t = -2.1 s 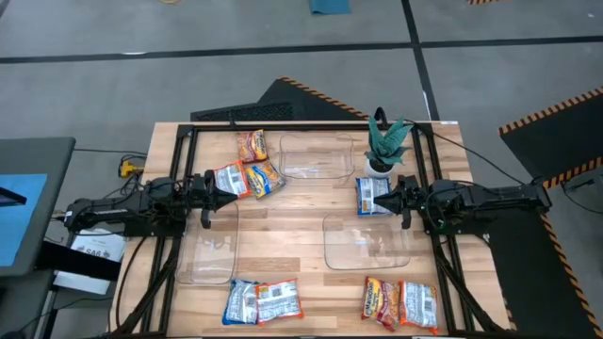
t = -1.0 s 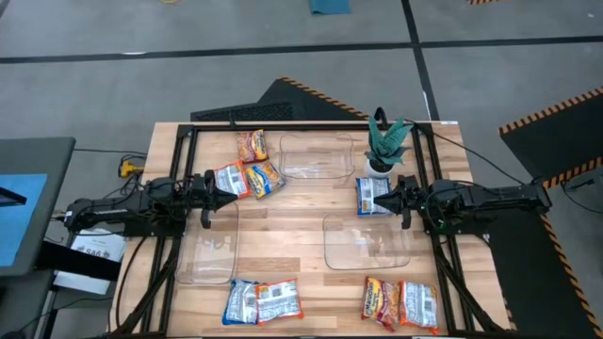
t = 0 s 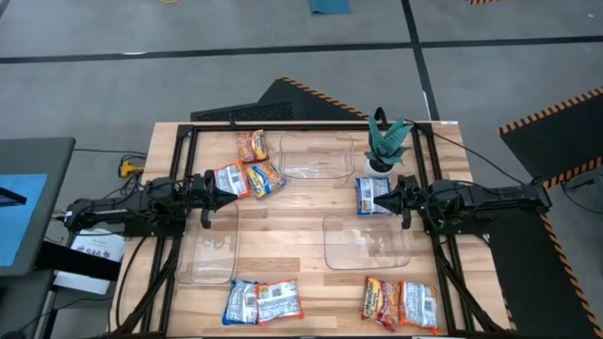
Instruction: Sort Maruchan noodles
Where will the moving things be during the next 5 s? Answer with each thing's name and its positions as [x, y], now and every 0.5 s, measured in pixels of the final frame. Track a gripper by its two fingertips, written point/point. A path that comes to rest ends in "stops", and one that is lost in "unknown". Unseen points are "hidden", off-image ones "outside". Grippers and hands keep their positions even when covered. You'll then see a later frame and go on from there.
dark red noodle packet: [252, 146] [252, 146] [252, 146] [252, 146] [252, 146] [252, 146] [252, 146] [253, 146] [258, 145] [262, 145] [284, 186]
robot's left gripper: [238, 198]/[238, 198] [238, 198]/[238, 198] [238, 198]/[238, 198] [238, 198]/[238, 198] [233, 177]/[233, 177] [230, 145]/[237, 152] [245, 142]/[253, 150] [249, 147]/[257, 155] [250, 153]/[250, 153] [254, 136]/[254, 136] [299, 136]/[299, 136]

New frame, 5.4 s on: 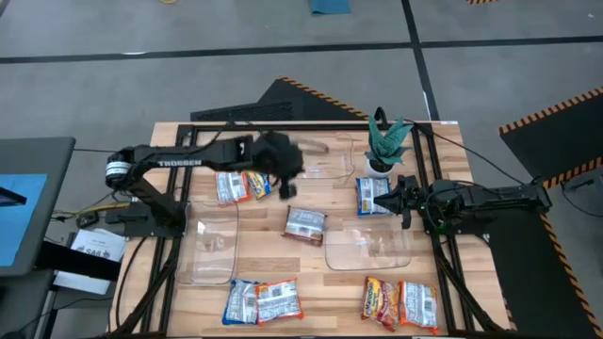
dark red noodle packet: [304, 226] [304, 226] [305, 226] [307, 225] [308, 226] [313, 198] [309, 172] [306, 153] [302, 161] [302, 166] [303, 166]
robot's left gripper: [304, 173]/[304, 173] [291, 233]/[288, 246] [294, 223]/[291, 239] [291, 223]/[288, 238] [292, 228]/[292, 228] [292, 200]/[292, 200] [294, 150]/[294, 150] [295, 148]/[295, 148] [296, 145]/[299, 154] [309, 137]/[313, 149] [312, 147]/[314, 161]

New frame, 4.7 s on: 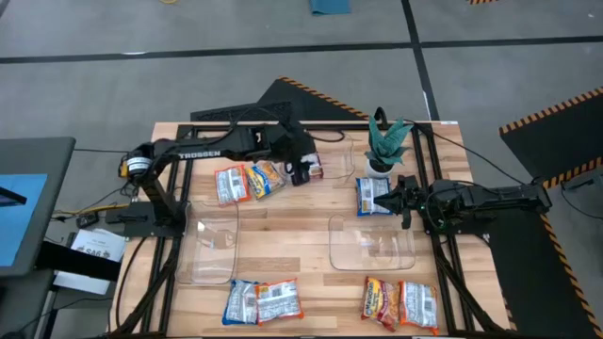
blue noodle packet: [374, 196] [374, 196] [374, 196] [374, 196] [374, 196] [374, 196] [374, 196] [374, 196] [374, 197] [367, 196] [365, 226]
robot's left gripper: [311, 150]/[314, 162] [297, 151]/[299, 165] [256, 161]/[256, 176] [260, 183]/[259, 198] stops
robot's right gripper: [374, 202]/[374, 200] [374, 202]/[374, 200] [374, 203]/[374, 201] [380, 183]/[380, 181] [383, 190]/[384, 188] [385, 202]/[395, 198] [382, 195]/[396, 192] [386, 193]/[389, 192] [388, 198]/[388, 198] [375, 196]/[375, 196] [368, 222]/[368, 222]

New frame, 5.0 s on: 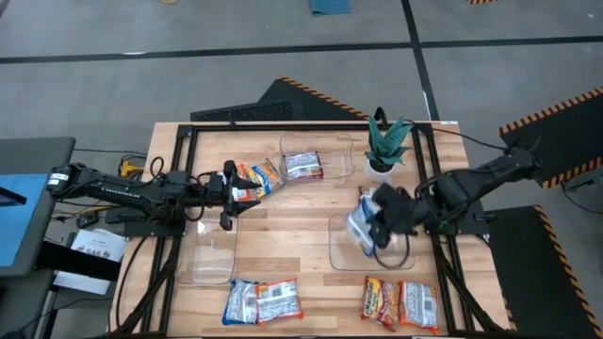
blue noodle packet: [365, 226] [366, 245] stops
dark red noodle packet: [378, 201] [378, 201] [378, 201] [378, 201] [378, 201] [379, 201] [382, 201] [372, 194] [338, 169] [335, 160] [333, 158]
robot's right gripper: [368, 222]/[368, 222] [355, 238]/[355, 238] [384, 208]/[393, 201] [391, 192]/[405, 190] [386, 201]/[398, 199] [390, 200]/[395, 199] [395, 199]/[395, 199] [383, 189]/[383, 189] [349, 162]/[349, 162] [341, 146]/[341, 146] [335, 147]/[338, 145]

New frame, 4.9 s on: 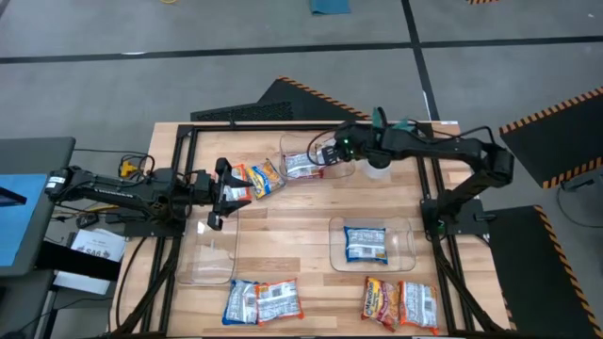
robot's left gripper: [253, 185]/[251, 200] [253, 186]/[252, 201] [254, 179]/[254, 194] [251, 152]/[258, 163] [248, 168]/[256, 177] [244, 188]/[252, 197] [242, 185]/[248, 192] [247, 182]/[247, 182] [244, 179]/[246, 182] [242, 178]/[251, 188] [238, 181]/[246, 190]
robot's right gripper: [335, 147]/[336, 146] [339, 149]/[344, 147] [354, 188]/[359, 182] [346, 191]/[350, 184] stops

